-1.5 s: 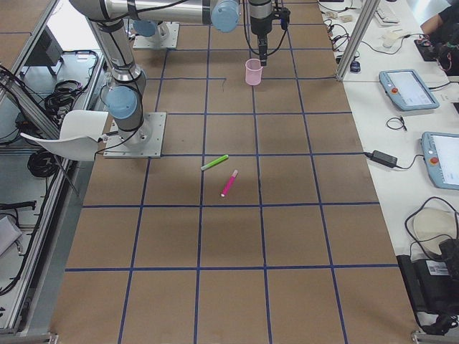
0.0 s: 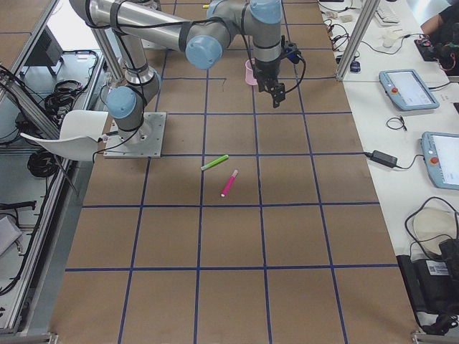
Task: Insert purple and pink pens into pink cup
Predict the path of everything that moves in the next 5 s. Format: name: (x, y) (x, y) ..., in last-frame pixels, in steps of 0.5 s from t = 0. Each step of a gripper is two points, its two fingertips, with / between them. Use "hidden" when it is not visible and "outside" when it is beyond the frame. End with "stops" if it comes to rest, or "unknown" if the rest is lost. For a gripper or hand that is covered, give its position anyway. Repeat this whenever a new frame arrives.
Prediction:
pink pen: (229, 183) (229, 183) (229, 183) (229, 183) (229, 183) (229, 183) (229, 183) (230, 182) (234, 164) (237, 126) (241, 89)
left gripper: (276, 107)/(277, 101) (266, 134)/(264, 126) (257, 161)/(250, 151) (247, 188)/(237, 177) (241, 189)/(231, 179) (236, 189)/(226, 180) (233, 186)/(226, 182) (233, 183)/(228, 181) (236, 165)/(232, 163) (238, 128)/(235, 125) (240, 91)/(238, 87)

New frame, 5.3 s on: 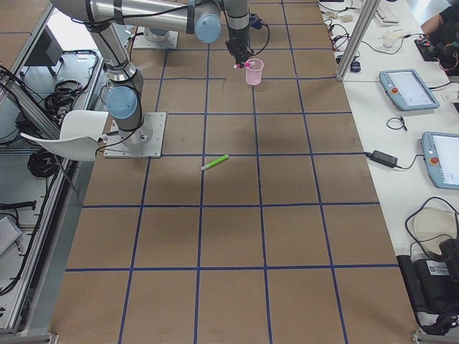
pink pen: (243, 65) (245, 61) (247, 60) (250, 66) (252, 70) stops
purple pen: hidden hidden hidden hidden hidden hidden hidden hidden (266, 49) (260, 57) (258, 59)
left gripper: (242, 67)/(240, 64) (243, 62)/(242, 59) (246, 59)/(244, 56) (251, 59)/(245, 55) (256, 58)/(248, 54) (259, 57)/(254, 52) (261, 55)/(259, 50) (259, 56)/(258, 51) stops
right gripper: outside outside outside outside outside outside outside outside (269, 42)/(272, 43) (264, 49)/(267, 50) (262, 51)/(265, 52)

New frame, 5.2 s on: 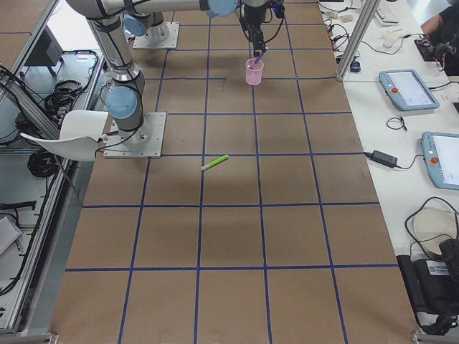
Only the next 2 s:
purple pen: (257, 60) (256, 64) (255, 69) stops

